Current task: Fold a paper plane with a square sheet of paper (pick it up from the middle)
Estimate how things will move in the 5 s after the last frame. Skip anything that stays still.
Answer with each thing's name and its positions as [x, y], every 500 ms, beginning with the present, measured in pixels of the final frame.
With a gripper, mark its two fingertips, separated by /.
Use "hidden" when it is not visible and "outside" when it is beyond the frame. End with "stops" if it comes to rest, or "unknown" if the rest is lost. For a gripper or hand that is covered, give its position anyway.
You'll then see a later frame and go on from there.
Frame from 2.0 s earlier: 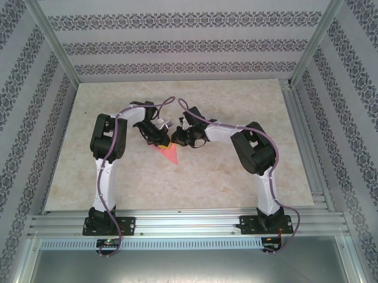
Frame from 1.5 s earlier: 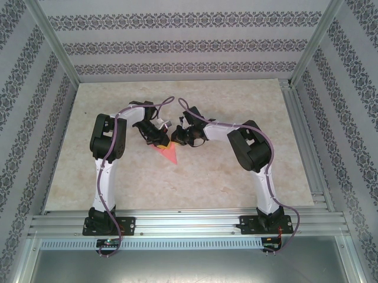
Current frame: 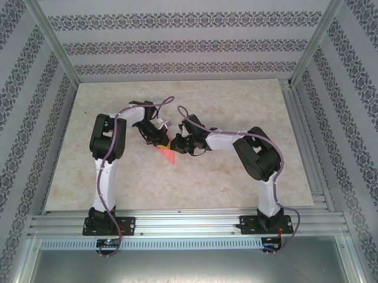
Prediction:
robot's left gripper: [168, 148]/[168, 148] [168, 148]/[168, 148] [167, 148]/[167, 148] [166, 148]/[167, 148] [165, 148]/[167, 148] [159, 134]/[160, 133] [165, 145]/[165, 145] [164, 150]/[164, 150] stops
robot's right gripper: [170, 149]/[171, 149] [172, 153]/[173, 154] [172, 160]/[173, 160] [171, 159]/[172, 160] [170, 161]/[170, 162] [169, 161]/[170, 162] [169, 161]/[169, 161] [168, 161]/[169, 161] [168, 138]/[169, 139] [169, 144]/[169, 144] [168, 139]/[168, 139]

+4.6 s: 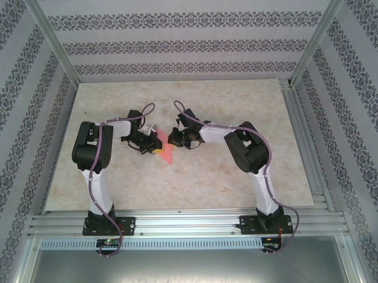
robot's left gripper: [163, 151]/[163, 151] [163, 151]/[163, 151] [163, 151]/[163, 151] [163, 151]/[163, 151] [163, 151]/[163, 151] [163, 151]/[163, 151] [163, 151]/[163, 151] [163, 151]/[163, 151] [156, 137]/[162, 134] [123, 146]/[129, 139] [136, 141]/[140, 136]
robot's right gripper: [169, 143]/[169, 144] [168, 139]/[168, 139] [169, 139]/[170, 140] [168, 143]/[169, 144] [169, 153]/[170, 153] [168, 160]/[168, 160] [167, 159]/[168, 160] [168, 163]/[169, 163] [170, 157]/[174, 157] [154, 157]/[166, 152] [161, 150]/[173, 148]

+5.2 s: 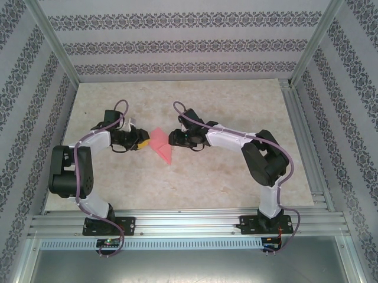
pink folded paper sheet: [161, 144] [161, 144] [161, 144] [160, 144] [160, 144] [159, 143] [178, 136] hidden [197, 152] stops
robot's left gripper: [147, 143]/[151, 139] [165, 143]/[165, 142] [164, 147]/[164, 147] [160, 150]/[160, 150] [159, 151]/[160, 151] [159, 150]/[159, 150] [151, 134]/[155, 132] [139, 133]/[144, 130] [125, 135]/[130, 130] [151, 141]/[156, 137] [169, 147]/[173, 143]
robot's right gripper: [170, 142]/[178, 144] [167, 148]/[173, 149] [168, 149]/[172, 150] [167, 149]/[172, 151] [166, 149]/[169, 150] [165, 148]/[165, 149] [183, 143]/[183, 143] [216, 146]/[216, 146] [180, 171]/[186, 164] [202, 157]/[210, 155] [195, 161]/[200, 159]

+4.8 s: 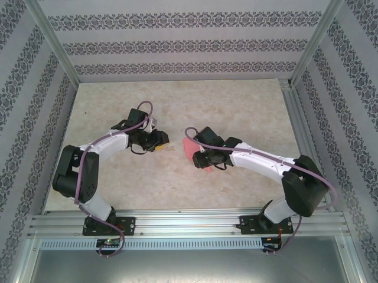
robot's left gripper: [164, 146]/[169, 143] [170, 147]/[175, 144] [171, 146]/[176, 142] [172, 145]/[176, 142] [171, 144]/[176, 141] [172, 144]/[176, 141] [183, 150]/[188, 145] [184, 149]/[190, 144] [181, 147]/[186, 142] [176, 143]/[181, 138] [175, 145]/[180, 140]
robot's right gripper: [196, 162]/[202, 160] [193, 162]/[201, 159] [191, 161]/[201, 156] [194, 161]/[203, 156] [194, 161]/[204, 155] [199, 153]/[208, 150] [200, 152]/[209, 151] [197, 151]/[208, 150] [201, 160]/[204, 159] [193, 156]/[194, 156] [196, 156]/[204, 158]

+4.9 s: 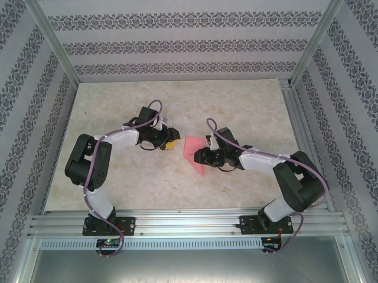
robot's left gripper: [175, 145]/[180, 139] [169, 145]/[174, 140] [168, 145]/[174, 140] [168, 145]/[174, 140] [169, 145]/[175, 140] [169, 145]/[175, 140] [176, 146]/[181, 141] [187, 151]/[192, 146] [187, 154]/[192, 149] [189, 154]/[194, 149] [194, 154]/[199, 150]
robot's right gripper: [194, 160]/[200, 161] [185, 153]/[191, 152] [185, 161]/[194, 158] [191, 162]/[201, 158] [193, 162]/[203, 157] [195, 159]/[204, 155] [200, 155]/[209, 152] [200, 153]/[208, 152] [205, 155]/[210, 155] [208, 154]/[211, 155] [209, 154]/[212, 155]

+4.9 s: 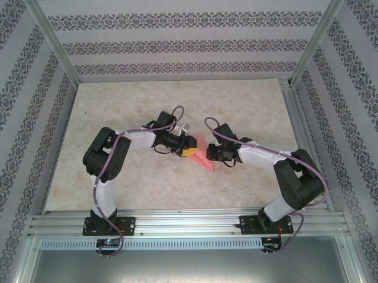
robot's right gripper: [209, 155]/[212, 155] [209, 155]/[212, 155] [208, 148]/[216, 148] [200, 162]/[208, 158] [200, 159]/[205, 156] [202, 158]/[203, 157] [199, 159]/[199, 159] [195, 160]/[197, 159] [195, 159]/[199, 158] [201, 161]/[201, 160] [197, 158]/[200, 157]

